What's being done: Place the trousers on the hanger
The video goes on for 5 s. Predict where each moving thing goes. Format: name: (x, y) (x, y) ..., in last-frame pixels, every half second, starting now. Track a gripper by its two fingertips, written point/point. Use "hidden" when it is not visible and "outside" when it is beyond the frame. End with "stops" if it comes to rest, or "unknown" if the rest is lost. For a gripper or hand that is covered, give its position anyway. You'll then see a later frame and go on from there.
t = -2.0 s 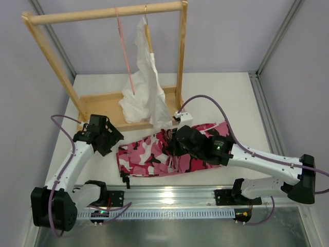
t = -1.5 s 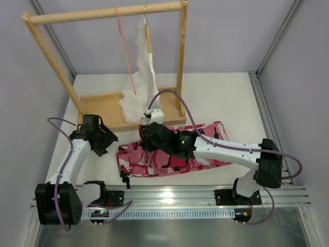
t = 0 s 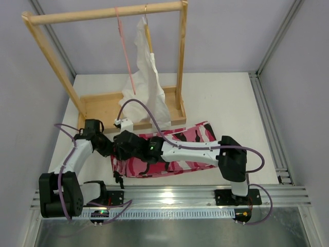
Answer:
robot's left gripper: (117, 151)/(117, 151) (100, 139)/(109, 130) (109, 146)/(118, 139) (118, 149)/(119, 149) (113, 145)/(116, 143) (115, 138)/(121, 134) (125, 161)/(127, 159) (125, 156)/(127, 155) (109, 112)/(121, 103) (111, 79)/(126, 71) (125, 73)/(136, 68)
robot's right gripper: (117, 152)/(118, 152) (114, 154)/(122, 150) (149, 159)/(155, 157) (187, 150)/(192, 150) (200, 157)/(205, 159) (188, 150)/(194, 151) (196, 149)/(200, 150) (215, 149)/(218, 153) (211, 134)/(219, 138) (201, 125)/(215, 129) (198, 127)/(211, 130)

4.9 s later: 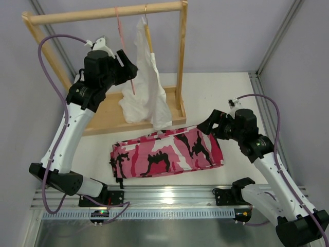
pink wire hanger: (125, 54) (122, 51) (117, 45) (114, 49) (111, 74) (120, 116) (135, 136) (144, 142) (146, 143) (146, 144) (152, 149)
robot's left gripper: (124, 73)/(137, 68) (127, 67)/(128, 66) (122, 61)/(122, 61) (118, 62)/(118, 62) (113, 91)/(113, 91) (120, 128)/(120, 128) (134, 149)/(134, 149) (147, 157)/(147, 157) (147, 157)/(147, 157) (149, 156)/(149, 156) (146, 157)/(155, 156)
robot's right gripper: (198, 127)/(212, 130) (198, 128)/(210, 132) (198, 128)/(211, 131) (200, 129)/(212, 132) (200, 134)/(214, 137) (200, 138)/(213, 140) (182, 140)/(194, 140) (156, 140)/(167, 139) (140, 127)/(151, 126) (141, 128)/(147, 127) (146, 130)/(147, 130)

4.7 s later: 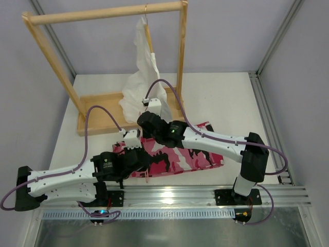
pink wire hanger: (146, 144) (155, 151) (163, 159) (168, 164) (168, 164) stops
robot's left gripper: (149, 156)/(149, 156) (144, 156)/(154, 155) (141, 157)/(152, 155) (147, 159)/(157, 156) (154, 163)/(164, 163) (155, 165)/(164, 166) (159, 167)/(168, 168) (160, 166)/(169, 166) (159, 164)/(168, 165) (157, 162)/(166, 162) (156, 161)/(163, 162)
robot's right gripper: (144, 128)/(145, 128) (151, 133)/(151, 133) (168, 152)/(168, 152) (172, 147)/(173, 147) (165, 150)/(169, 150) (163, 148)/(167, 148) (161, 146)/(165, 146) (158, 146)/(164, 146) (156, 145)/(165, 145) (151, 145)/(160, 145) (153, 146)/(162, 145)

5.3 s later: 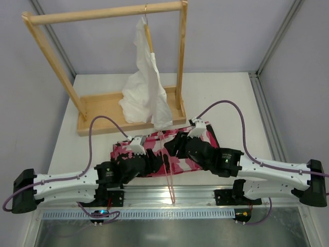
pink camouflage trousers: (168, 152) (168, 152) (168, 152) (168, 152) (168, 152) (168, 152) (168, 152) (160, 153) (150, 154) (142, 155) (157, 153)
pink wire hanger: (167, 164) (166, 164) (165, 164) (164, 164) (162, 165) (162, 165) (162, 165) (161, 165) (157, 164) (151, 163) (158, 163)
robot's left gripper: (156, 161)/(163, 161) (157, 160)/(165, 161) (158, 162)/(166, 162) (162, 159)/(163, 159) (162, 159)/(162, 159) (161, 159)/(161, 159) (162, 160)/(162, 160) (161, 161)/(161, 161) (159, 161)/(159, 161) (155, 161)/(155, 161) (164, 160)/(164, 160)
robot's right gripper: (165, 144)/(173, 144) (155, 148)/(163, 147) (153, 145)/(161, 144) (154, 145)/(163, 145) (172, 146)/(183, 145) (209, 134)/(221, 140) (211, 147)/(214, 149) (191, 151)/(192, 151) (162, 160)/(163, 161) (172, 154)/(173, 154) (205, 148)/(206, 148)

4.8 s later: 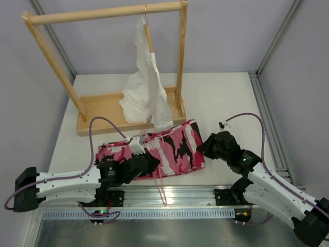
pink camouflage trousers: (153, 153) (164, 153) (163, 152) (158, 152) (149, 153) (149, 152) (172, 151) (172, 151) (166, 151) stops
pink wire hanger: (155, 164) (163, 161) (167, 161) (165, 160) (160, 160) (158, 159) (165, 156) stops
robot's left gripper: (159, 160)/(159, 160) (167, 157)/(167, 157) (170, 159)/(170, 159) (166, 156)/(166, 156) (160, 156)/(160, 156) (157, 155)/(157, 155) (163, 156)/(163, 156) (162, 157)/(162, 157) (165, 155)/(165, 155) (161, 153)/(161, 153) (163, 153)/(163, 153)
robot's right gripper: (198, 148)/(199, 148) (210, 150)/(211, 150) (204, 147)/(205, 147) (191, 150)/(192, 150) (170, 153)/(171, 153) (167, 151)/(168, 151) (210, 143)/(211, 143) (190, 146)/(191, 146) (172, 154)/(173, 154) (170, 157)/(171, 157) (162, 156)/(167, 157)

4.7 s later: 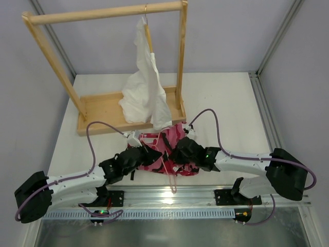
robot's right gripper: (169, 157)/(170, 157) (162, 156)/(169, 157) (164, 152)/(171, 152) (171, 161)/(174, 161) (167, 164)/(170, 164) (165, 166)/(168, 166) (164, 165)/(167, 165) (165, 162)/(169, 161) (171, 163)/(172, 163) (171, 173)/(172, 173) (171, 167)/(175, 166)

